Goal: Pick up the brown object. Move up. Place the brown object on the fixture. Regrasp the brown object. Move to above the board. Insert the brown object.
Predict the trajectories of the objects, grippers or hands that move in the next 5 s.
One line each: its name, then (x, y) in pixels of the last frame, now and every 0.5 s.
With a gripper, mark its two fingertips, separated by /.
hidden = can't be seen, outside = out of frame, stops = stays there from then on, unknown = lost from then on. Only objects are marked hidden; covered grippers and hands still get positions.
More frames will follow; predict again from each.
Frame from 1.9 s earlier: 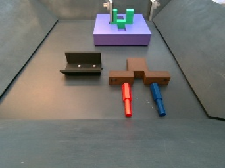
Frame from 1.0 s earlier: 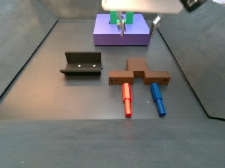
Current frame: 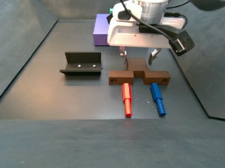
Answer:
brown T-shaped block: (139, 72) (140, 72) (142, 73) (144, 73) (145, 70) (148, 66) (150, 62) (142, 55) (124, 43) (110, 41) (98, 39)
gripper: (124, 62)/(148, 63) (125, 65)/(148, 66) (132, 65)/(143, 65) (133, 66)/(144, 66) (135, 65)/(146, 65) (138, 58)/(149, 58) (139, 53)/(150, 54) (130, 48)/(142, 49) (115, 36)/(127, 36) (103, 30)/(115, 31) (92, 25)/(104, 27)

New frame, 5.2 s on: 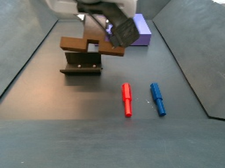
brown T-shaped block: (94, 38) (86, 52) (79, 58) (76, 58) stops
gripper: (89, 25)/(101, 26) (81, 37)/(93, 37) (74, 45)/(85, 45) (64, 44)/(89, 44) (63, 44)/(88, 45) (59, 41)/(85, 43) (61, 39)/(86, 42) (62, 37)/(86, 40) (64, 35)/(89, 37) (65, 34)/(91, 35) (61, 38)/(87, 38)

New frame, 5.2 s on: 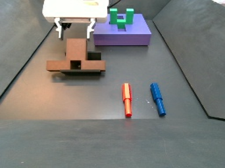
brown T-shaped block: (76, 58) (74, 58) (72, 57) (71, 56) (70, 55) (66, 40) hidden hidden hidden hidden hidden
gripper: (61, 39)/(87, 40) (61, 45)/(86, 46) (67, 46)/(79, 46) (66, 45)/(78, 45) (65, 43)/(77, 44) (62, 37)/(74, 38) outside outside outside outside outside

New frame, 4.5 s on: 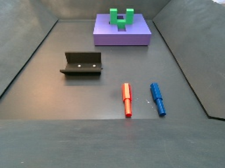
brown T-shaped block: hidden hidden hidden hidden (127, 0) (124, 2) (122, 6) (122, 9) (121, 12) (122, 15) (122, 16)
gripper: outside outside outside outside outside outside outside outside outside (120, 2)/(121, 5) (121, 2)/(121, 5)

